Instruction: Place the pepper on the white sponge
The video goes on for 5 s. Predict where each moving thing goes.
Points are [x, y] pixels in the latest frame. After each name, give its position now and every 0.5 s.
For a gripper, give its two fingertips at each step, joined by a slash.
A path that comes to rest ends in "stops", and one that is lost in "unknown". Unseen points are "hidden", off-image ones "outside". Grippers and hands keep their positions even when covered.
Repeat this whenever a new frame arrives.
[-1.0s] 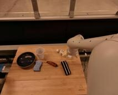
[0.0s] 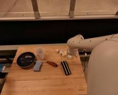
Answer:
robot's right gripper: [63, 57]/[75, 57] [63, 57]/[75, 57] [63, 57]/[75, 57] [60, 57]/[72, 56] [54, 59]/[65, 55] [51, 62]/[61, 57] [50, 64]/[59, 57] [44, 68]/[52, 60] [47, 67]/[54, 59] [46, 67]/[54, 59] [50, 65]/[53, 62]

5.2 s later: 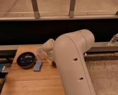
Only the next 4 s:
dark red pepper: [52, 64] [51, 63] [47, 64] [42, 65] [39, 67] [38, 68] stops
robot's right gripper: [51, 64]/[53, 62] [52, 63]/[52, 62] [46, 63]/[46, 62] [40, 65]/[41, 65] [38, 67]/[38, 66] [36, 69]/[37, 67] [34, 71]/[39, 64] [33, 72]/[39, 62] [35, 68]/[41, 59]

